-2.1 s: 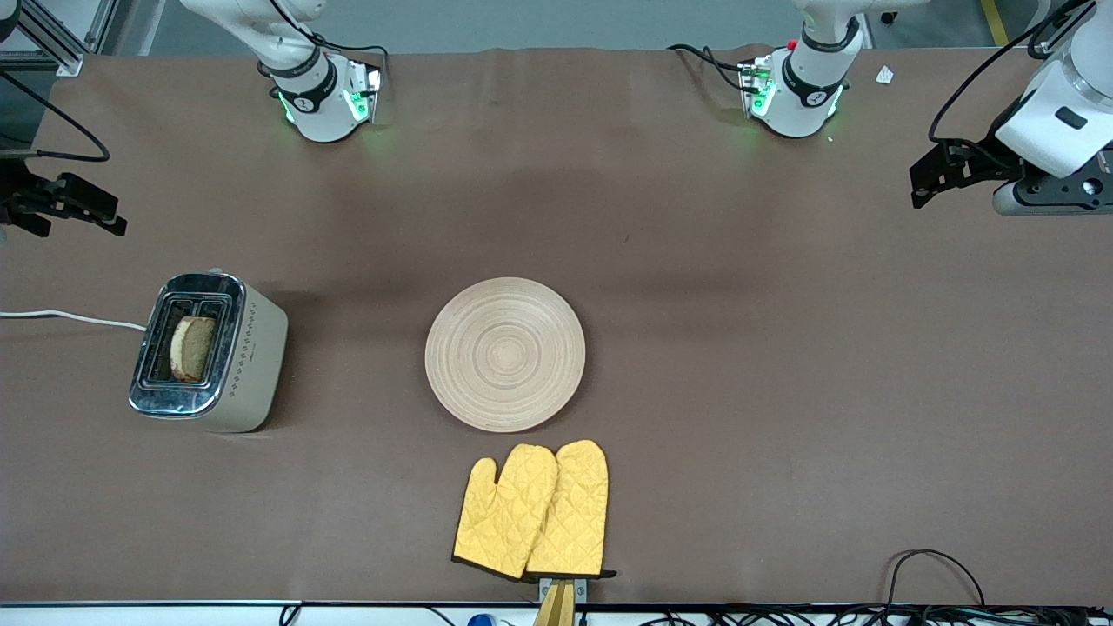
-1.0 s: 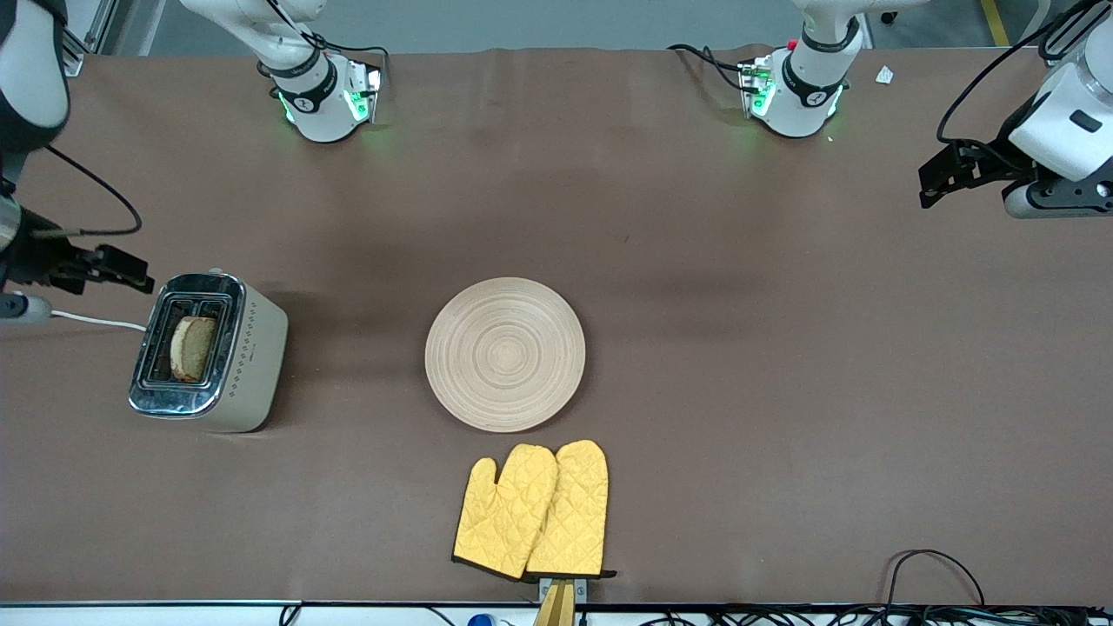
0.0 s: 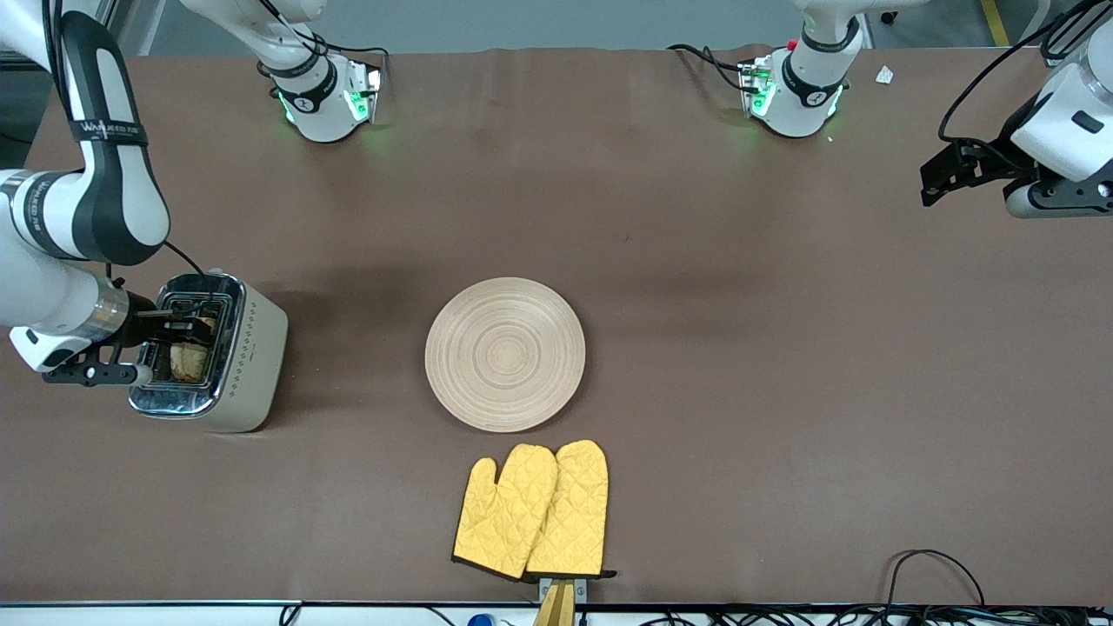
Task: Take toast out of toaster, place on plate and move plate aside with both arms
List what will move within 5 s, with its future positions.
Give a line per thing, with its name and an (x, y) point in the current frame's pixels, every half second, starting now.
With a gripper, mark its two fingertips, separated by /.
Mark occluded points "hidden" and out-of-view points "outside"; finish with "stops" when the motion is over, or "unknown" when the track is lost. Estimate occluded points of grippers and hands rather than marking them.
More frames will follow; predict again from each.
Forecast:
slice of toast: (195, 348) (199, 349) (206, 344) (288, 352) (452, 353) (506, 351) (488, 364) (466, 364) stops
robot's right gripper: (173, 341)/(208, 341) (181, 348)/(186, 348) (156, 339)/(162, 339) (253, 332)/(258, 331) (436, 340)/(439, 340) (497, 339)/(500, 339) (457, 355)/(460, 355) (434, 358)/(436, 358) (406, 355)/(430, 355) (309, 367)/(357, 366) (167, 347)/(220, 351)

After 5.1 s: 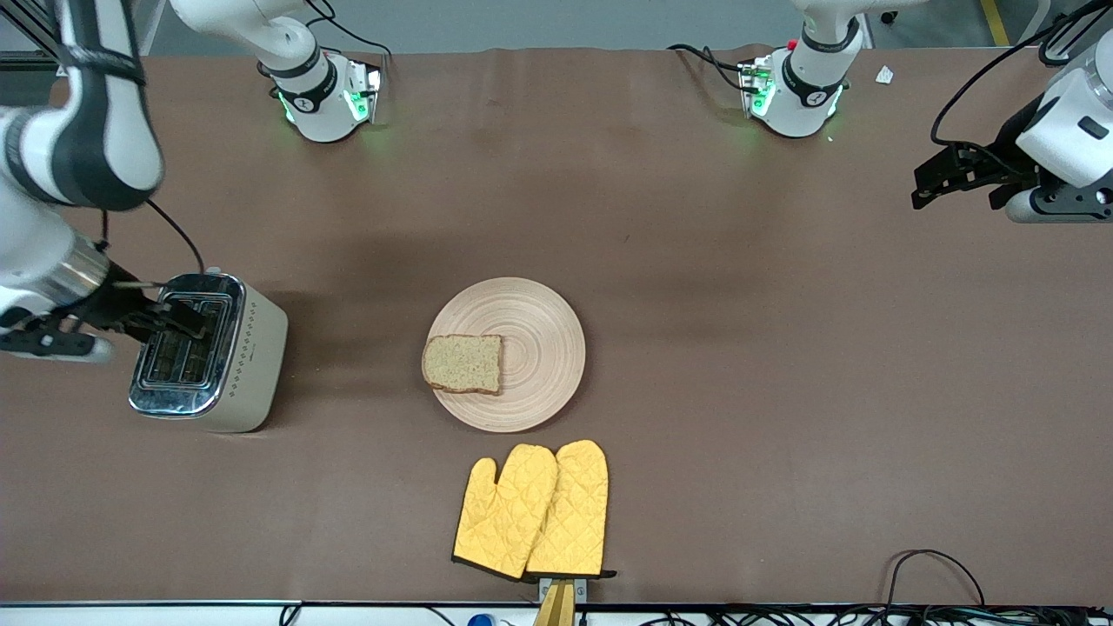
slice of toast: (463, 363) (463, 363) (463, 363) (463, 363) (463, 363) (463, 363) (463, 363) (463, 363) (463, 363) (463, 367) (464, 387)
robot's left gripper: (918, 203)/(989, 203) (910, 259)/(960, 270) (831, 320)/(864, 332) (731, 351)/(748, 365) (646, 363)/(660, 372) (617, 364)/(631, 371) (584, 357)/(597, 364) (578, 352)/(591, 357) (568, 344)/(579, 348) (567, 345)/(572, 347) (570, 364)/(572, 365)
robot's right gripper: (149, 337)/(202, 340) (84, 271)/(143, 271) (32, 223)/(101, 224) (56, 222)/(126, 222) (33, 228)/(107, 232) stops

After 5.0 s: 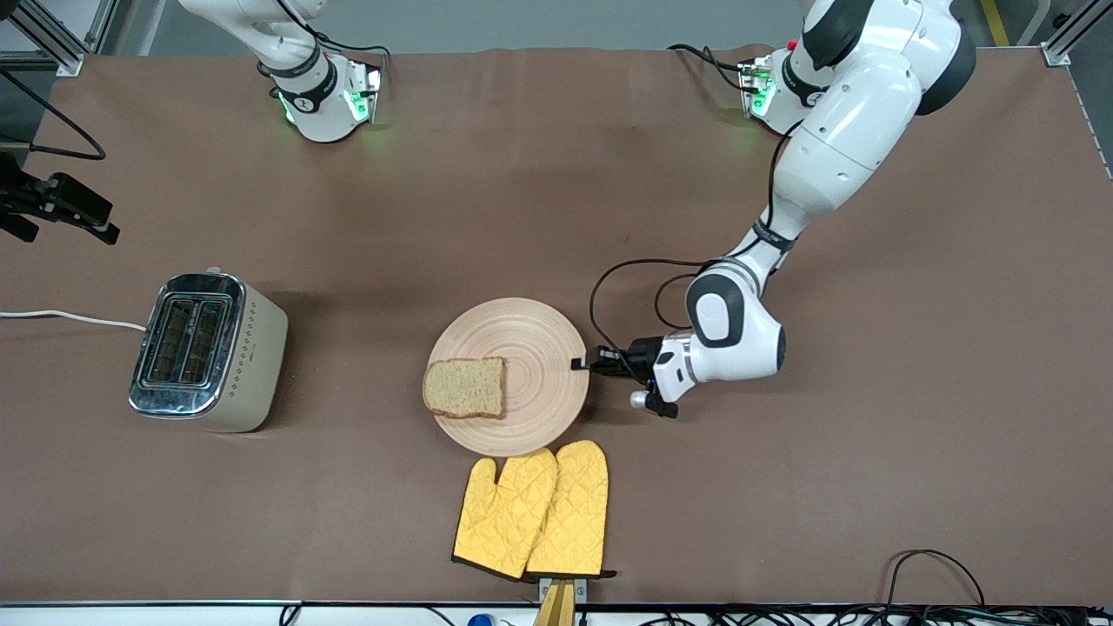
slice of toast: (464, 388) (487, 437) (543, 443) (599, 449) (666, 431) (735, 408) (798, 385) (796, 371) stops
round wooden plate: (508, 377) (534, 421) (593, 427) (653, 434) (718, 417) (784, 395) (845, 374) (838, 359) stops
robot's left gripper: (571, 365)/(573, 367) (605, 398)/(607, 399) (640, 412)/(642, 413) (726, 414)/(727, 415) (782, 402)/(783, 403) (861, 385)/(861, 386) (916, 360)/(916, 361) (904, 346)/(904, 347) (897, 342)/(897, 343) (945, 360)/(954, 368) (936, 357)/(971, 362)

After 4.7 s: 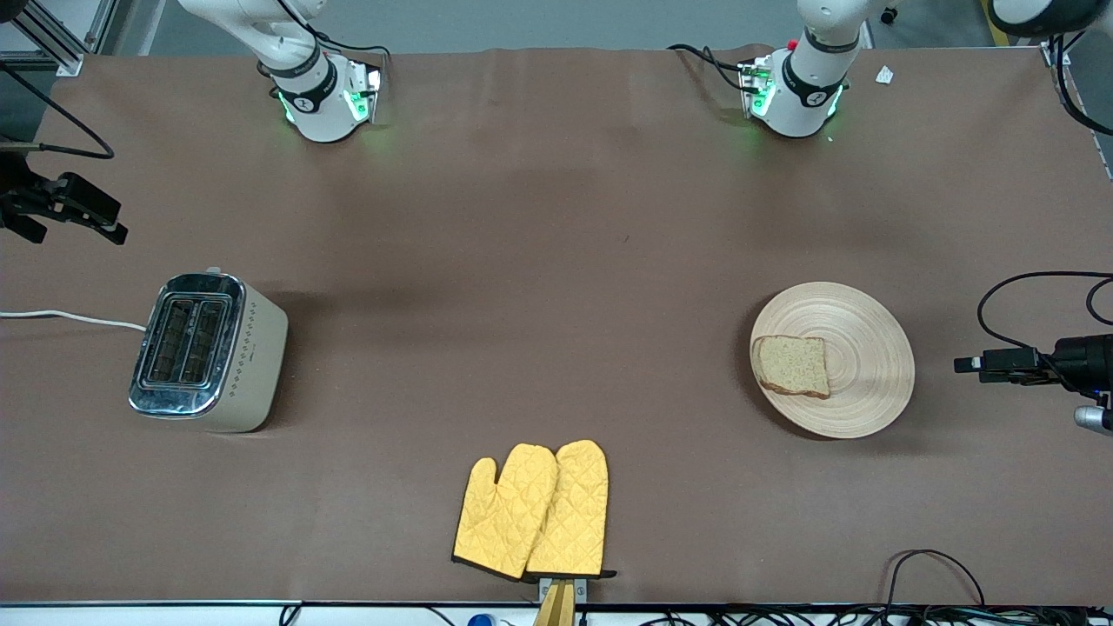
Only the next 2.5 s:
robot's left gripper: (959, 367)/(981, 377) (894, 328)/(946, 331) (909, 298)/(984, 299) (963, 298)/(1039, 294) (967, 286)/(1046, 283) (974, 256)/(1059, 250)

